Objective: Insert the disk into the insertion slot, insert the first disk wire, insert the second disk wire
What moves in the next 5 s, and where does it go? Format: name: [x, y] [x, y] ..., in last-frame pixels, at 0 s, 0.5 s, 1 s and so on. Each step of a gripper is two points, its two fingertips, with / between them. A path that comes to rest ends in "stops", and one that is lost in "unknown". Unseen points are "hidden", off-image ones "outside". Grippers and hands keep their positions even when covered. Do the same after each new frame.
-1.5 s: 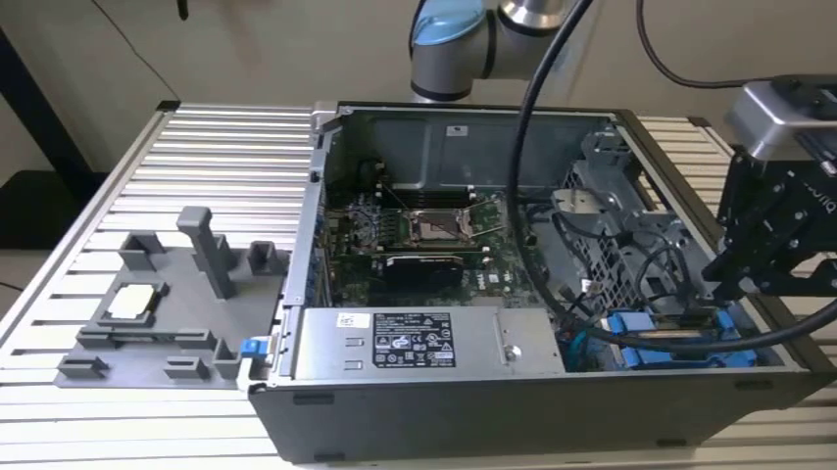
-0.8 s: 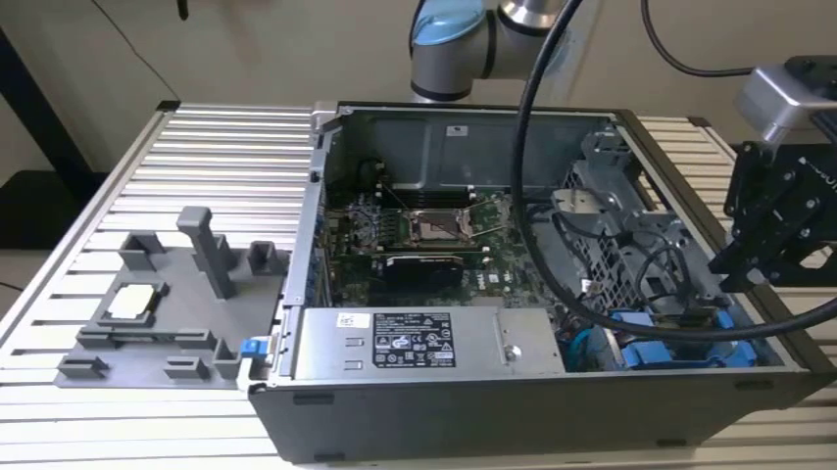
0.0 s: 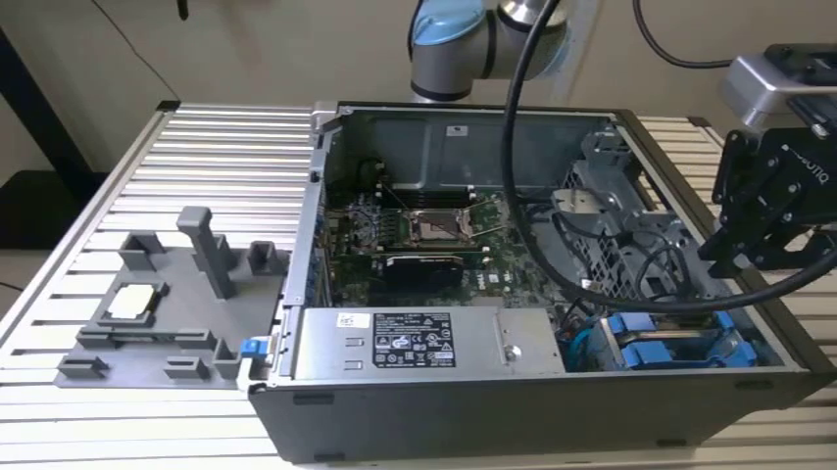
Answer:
gripper: [710, 253]/[720, 269] [699, 241]/[708, 256] [687, 230]/[695, 244] [677, 226]/[684, 239] [659, 226]/[667, 240] [645, 226]/[652, 240] [638, 227]/[645, 241] [632, 227]/[639, 241] [628, 228]/[636, 241] [626, 228]/[634, 242] [619, 228]/[626, 242]

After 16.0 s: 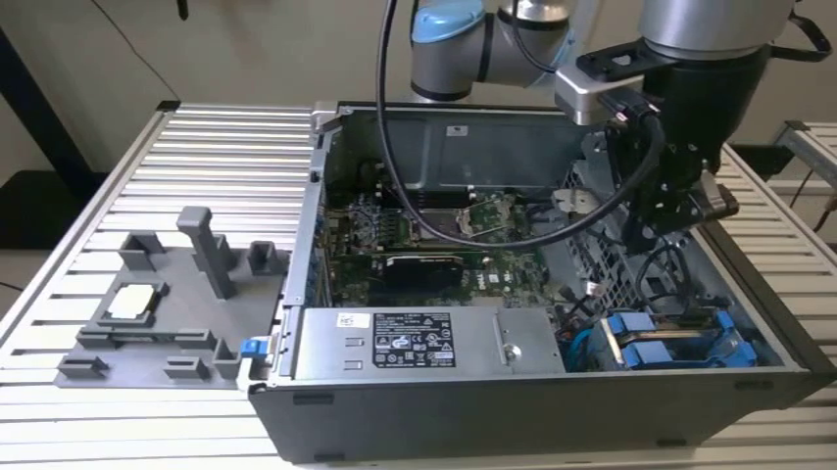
black disk cable with connector: [624, 243] [627, 247] [631, 251] [635, 255] [638, 258] [640, 260] [642, 261] [643, 262] [646, 264] stops
gripper: [637, 241]/[641, 246] [646, 250]/[651, 255] [656, 259]/[661, 265] [667, 269]/[672, 275] [678, 280]/[683, 285] [689, 290]/[695, 296] [689, 289]/[694, 295] [684, 282]/[689, 288] [687, 284]/[692, 290] [694, 293]/[699, 300] [700, 304]/[705, 311]

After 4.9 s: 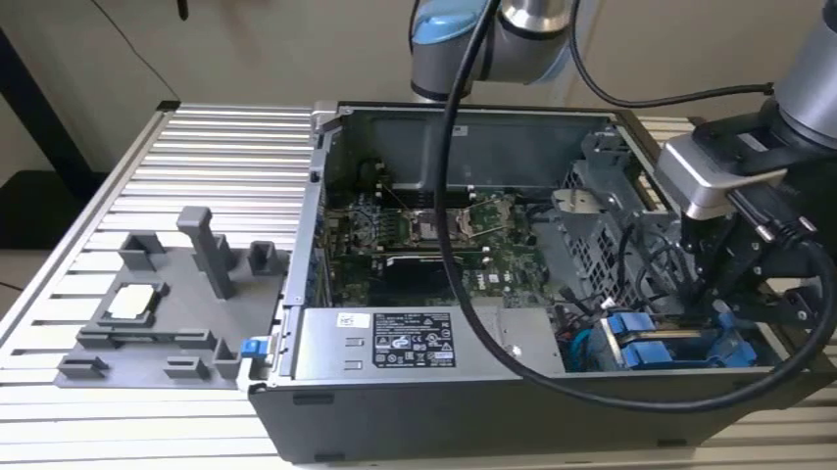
gripper: [699, 302]/[704, 309] [697, 303]/[702, 310] [692, 297]/[697, 304] [690, 300]/[694, 307] [690, 301]/[694, 308] [684, 303]/[688, 309] [680, 297]/[684, 303] [682, 297]/[686, 303] [684, 300]/[687, 306] stops

